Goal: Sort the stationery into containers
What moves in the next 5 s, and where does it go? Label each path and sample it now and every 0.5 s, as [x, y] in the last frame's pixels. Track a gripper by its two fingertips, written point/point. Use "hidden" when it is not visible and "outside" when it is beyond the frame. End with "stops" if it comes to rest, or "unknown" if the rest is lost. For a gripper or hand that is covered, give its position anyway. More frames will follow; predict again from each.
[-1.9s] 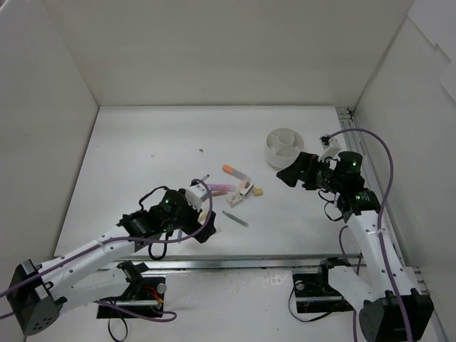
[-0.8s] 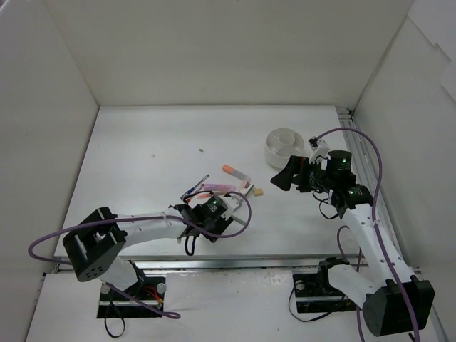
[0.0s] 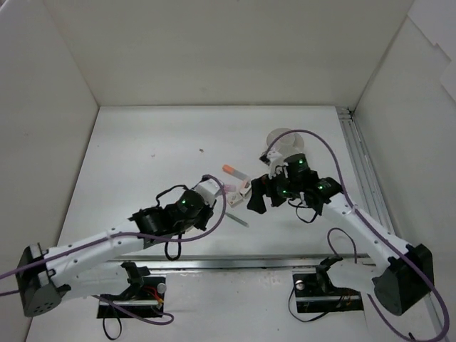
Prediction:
green highlighter pen: [235, 219] [235, 219] [235, 219] [235, 219] hidden [229, 209] [228, 216] [231, 222] [229, 226] stops
robot's left gripper: [211, 213]/[212, 213] [192, 214]/[193, 214] [191, 214]/[191, 214] [187, 213]/[188, 213] [203, 227]/[203, 227] [213, 239]/[214, 239] [214, 240]/[215, 240] stops
robot's right gripper: [248, 207]/[264, 196] [237, 227]/[251, 212] [235, 224]/[240, 217] [237, 220]/[237, 219] [236, 197]/[236, 196] [229, 209]/[229, 207] [228, 221]/[228, 220] [233, 221]/[233, 220] [231, 225]/[230, 225] [230, 229]/[229, 228] [229, 229]/[229, 228]

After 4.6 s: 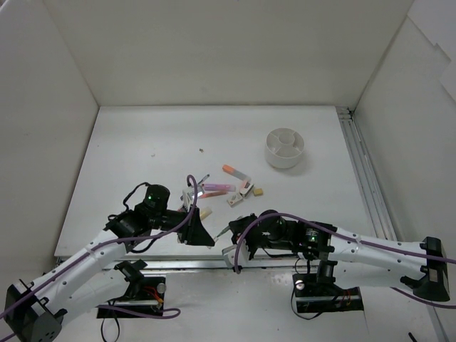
robot's left gripper: [214, 242]/[214, 242] [215, 243]/[215, 243] [214, 244]/[214, 244] [213, 244]/[214, 244] [214, 244]/[214, 244] [212, 248]/[212, 248] [213, 245]/[213, 245] [213, 241]/[214, 241] [218, 238]/[219, 238] [219, 237]/[220, 237] [214, 229]/[220, 231]
robot's right gripper: [229, 229]/[229, 228] [229, 229]/[229, 228] [228, 231]/[228, 230] [228, 231]/[228, 230] [226, 232]/[225, 231] [223, 236]/[223, 235] [220, 236]/[220, 235] [220, 235]/[220, 234] [224, 233]/[224, 232] [225, 233]/[224, 232] [220, 231]/[219, 230]

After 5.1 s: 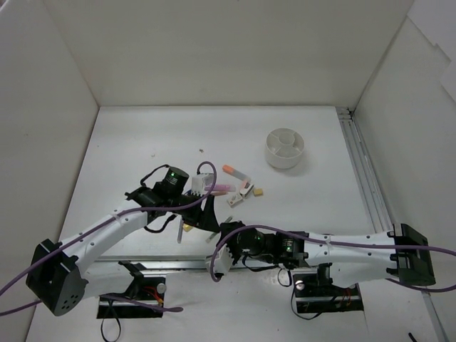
green highlighter pen: [222, 226] hidden [236, 173] [258, 143] [269, 132] [270, 134] [273, 133] [274, 141] stops
clear pen cap: [210, 238] hidden [229, 170] [255, 136] [268, 121] [267, 122] [271, 120] [272, 132] hidden [271, 138] [271, 138]
robot's left gripper: [213, 228]/[221, 230] [213, 212]/[227, 222] [193, 191]/[210, 205] [171, 189]/[194, 196] [162, 185]/[188, 187] [159, 183]/[184, 184] [161, 184]/[186, 184] [160, 184]/[185, 185] [152, 186]/[178, 184] [148, 204]/[173, 199] [145, 211]/[170, 204]
robot's right gripper: [220, 230]/[220, 229] [222, 211]/[222, 210] [237, 177]/[238, 176] [258, 145]/[259, 145] [266, 135]/[267, 135] [265, 138]/[266, 137] [268, 141]/[272, 138] [260, 126]/[282, 113] [228, 167]/[244, 153] [208, 209]/[218, 188] [202, 212]/[210, 193]

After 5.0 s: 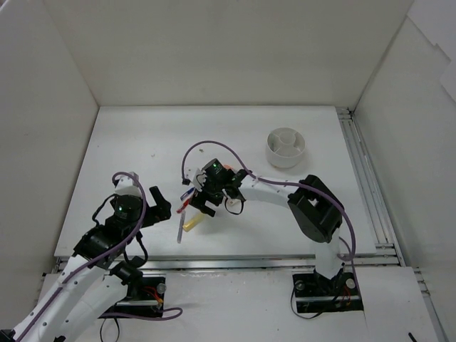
slim orange highlighter pen: hidden hidden hidden hidden [239, 139] [269, 130] [270, 134] [274, 147] [275, 149] stops
robot's left gripper: [145, 211]/[169, 204] [146, 210]/[170, 203] [146, 210]/[170, 203] [145, 211]/[170, 204] [149, 209]/[173, 203] [153, 207]/[177, 201] [154, 204]/[179, 199] [154, 204]/[179, 198] [162, 207]/[186, 203] [168, 211]/[191, 208] [175, 220]/[189, 217]
robot's right gripper: [202, 212]/[210, 192] [206, 208]/[212, 193] [201, 207]/[205, 195] [206, 201]/[206, 201] [230, 143]/[230, 143] [268, 125]/[268, 125] [267, 129]/[268, 129] [266, 131]/[277, 128] [259, 130]/[281, 120] [231, 179]/[250, 166] [247, 178]/[270, 168]

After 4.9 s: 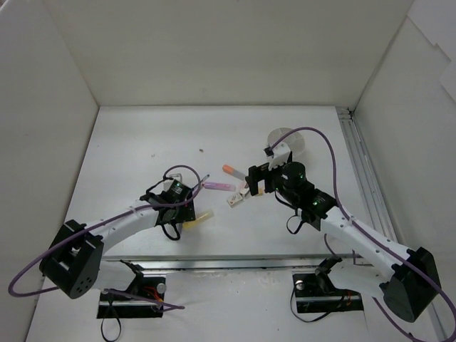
slim lavender highlighter pen: [181, 227] [181, 223] [187, 217] [199, 215] [206, 215] [206, 213] hidden hidden hidden hidden hidden
robot's left gripper: [173, 219]/[190, 217] [183, 218]/[183, 218] [188, 203]/[188, 203] [205, 208]/[206, 209] [210, 206]/[211, 207] [211, 204]/[212, 205] [209, 202]/[215, 205] [182, 195]/[207, 201] [163, 197]/[187, 195] stops
robot's right gripper: [245, 178]/[267, 168] [253, 181]/[276, 173] [243, 180]/[263, 173] [214, 195]/[228, 190] [209, 200]/[217, 199] [209, 201]/[213, 200] [210, 198]/[211, 198] [259, 152]/[261, 152] [291, 132]/[292, 133] [286, 139]/[288, 139] [256, 149]/[280, 141]

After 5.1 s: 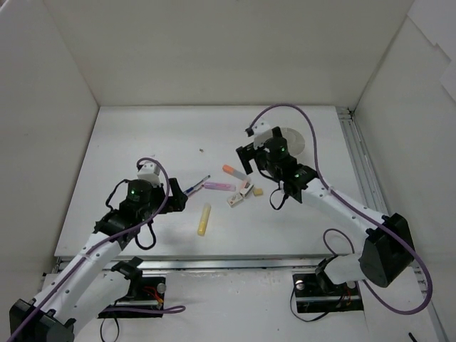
yellow highlighter: [204, 219] [204, 219] hidden [210, 212] [210, 218] [211, 223] [210, 222] hidden hidden hidden [297, 136]
robot's left gripper: [163, 198]/[186, 197] [184, 225]/[206, 228] [197, 226]/[209, 228] [204, 222]/[207, 223] [207, 223]/[210, 223] [212, 229]/[214, 230] [212, 227]/[214, 228] [199, 207]/[219, 213] [163, 184]/[187, 185] [160, 186]/[185, 186] [158, 188]/[183, 188]
robot's right gripper: [244, 157]/[267, 145] [252, 171]/[276, 163] [266, 170]/[292, 167] [251, 193]/[270, 175] [228, 230]/[231, 201] [212, 233]/[212, 205] [211, 229]/[211, 227] [216, 211]/[217, 209] [291, 143]/[294, 142] [295, 135]/[298, 135] [293, 134]/[295, 134]

